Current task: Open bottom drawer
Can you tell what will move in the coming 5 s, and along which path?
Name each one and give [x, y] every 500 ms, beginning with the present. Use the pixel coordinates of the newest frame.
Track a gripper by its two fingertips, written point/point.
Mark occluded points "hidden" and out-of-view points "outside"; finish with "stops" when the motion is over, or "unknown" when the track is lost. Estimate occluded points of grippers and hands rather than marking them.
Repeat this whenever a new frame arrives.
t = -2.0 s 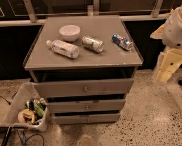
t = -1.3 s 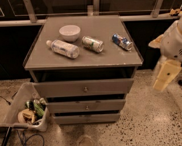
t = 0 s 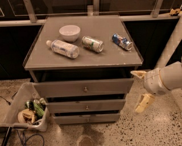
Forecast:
robot gripper with yellow fingers: [131, 72]/[137, 112] [125, 77]/[131, 114] [120, 85]/[123, 118] [115, 90]/[115, 122] [112, 92]/[111, 123] [111, 95]/[111, 125] [111, 103]/[110, 131] [110, 108]/[110, 136] [108, 112]/[109, 139] [108, 111]/[108, 137] [108, 110]/[107, 136]

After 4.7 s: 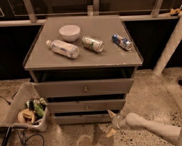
robot gripper with yellow fingers: [108, 110]/[107, 136] [107, 110]/[106, 136] [107, 111]/[106, 135] [107, 111]/[105, 134] [106, 111]/[104, 133] [105, 111]/[101, 132] [104, 111]/[100, 132] [103, 112]/[100, 131] [103, 112]/[100, 126] [102, 112]/[100, 120] [102, 114]/[100, 120]

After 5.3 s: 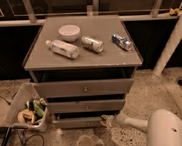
robot gripper with yellow fingers: [101, 116]/[100, 121] [101, 122]/[100, 124] [103, 129]/[104, 131] [103, 126]/[103, 128] [104, 122]/[103, 132] [105, 117]/[103, 139] [104, 115]/[102, 141] [101, 113]/[99, 138] [104, 112]/[100, 136] [105, 113]/[101, 133] [103, 115]/[101, 129]

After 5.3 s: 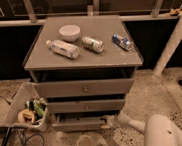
gray wooden drawer with metal knob: [87, 120] [87, 121] [86, 122] [87, 121] [87, 121] [87, 121] [87, 122] [87, 124] stops
robot gripper with yellow fingers: [103, 117]/[101, 127] [103, 118]/[101, 128] [103, 119]/[101, 130] [103, 119]/[101, 129] [103, 119]/[101, 129] [103, 119]/[101, 129] [103, 120]/[101, 130] [104, 122]/[101, 132] stops

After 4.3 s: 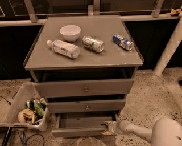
gray wooden drawer with metal knob: [87, 124] [87, 124] [87, 124] [87, 124] [87, 125] [87, 126] [87, 126] stops
robot gripper with yellow fingers: [104, 122]/[102, 133] [104, 122]/[102, 133] [105, 121]/[102, 133] [106, 122]/[103, 134] [106, 124]/[103, 135] [106, 125]/[103, 136] [106, 126]/[104, 137] [106, 127]/[104, 138] [106, 127]/[104, 138] [107, 124]/[104, 140] [109, 126]/[106, 141]

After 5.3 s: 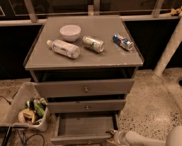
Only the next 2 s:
robot gripper with yellow fingers: [109, 130]/[107, 140] [109, 132]/[107, 142] [109, 133]/[107, 143] [109, 133]/[107, 143] [109, 130]/[107, 142]

